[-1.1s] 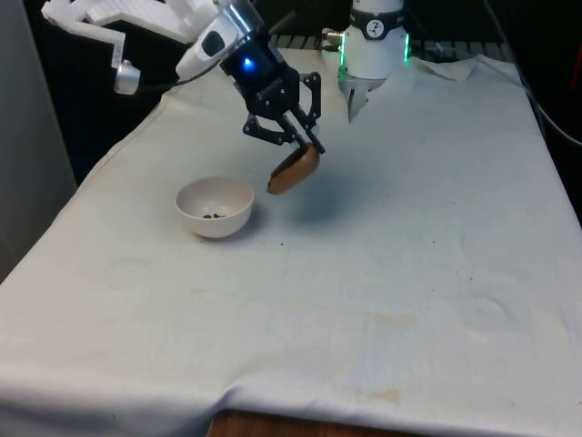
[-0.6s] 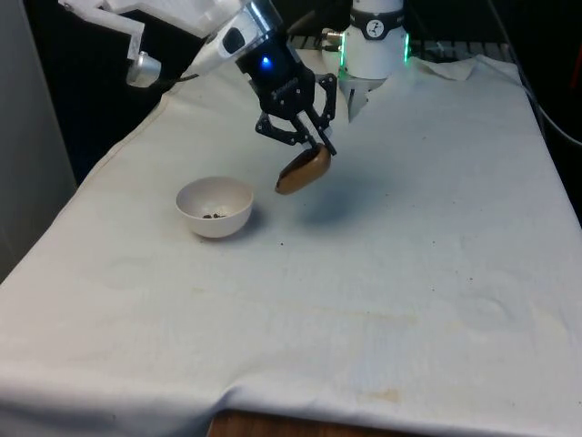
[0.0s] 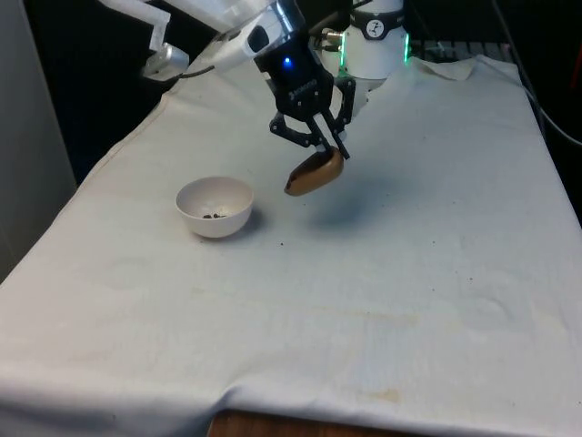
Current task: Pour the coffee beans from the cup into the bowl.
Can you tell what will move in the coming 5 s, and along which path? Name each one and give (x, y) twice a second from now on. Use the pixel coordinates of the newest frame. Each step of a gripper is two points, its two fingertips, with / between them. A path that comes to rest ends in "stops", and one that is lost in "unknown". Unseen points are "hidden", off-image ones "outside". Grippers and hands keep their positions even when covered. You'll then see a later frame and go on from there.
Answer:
brown wooden cup: (316, 172) (326, 174) (336, 177) (346, 179) (339, 177) (332, 173) (326, 168) (320, 162) (314, 156) (308, 152) (305, 161)
black robot gripper: (331, 158)/(347, 157) (342, 162)/(359, 161) (353, 165)/(370, 165) (365, 168)/(381, 168) (357, 167)/(372, 168) (350, 164)/(365, 166) (345, 160)/(359, 162) (338, 155)/(351, 159) (332, 151)/(344, 155) (327, 147)/(339, 152) (321, 155)/(336, 159)

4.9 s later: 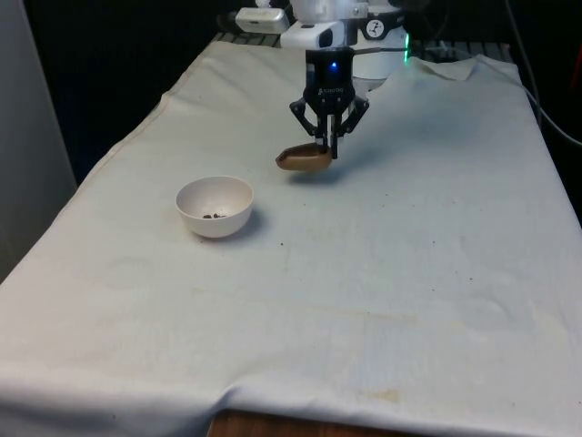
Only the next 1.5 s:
brown wooden cup: (305, 157) (307, 177) stops
black robot gripper: (324, 153)/(335, 158) (311, 162)/(340, 159) (301, 146)/(349, 144) (297, 124)/(354, 123)

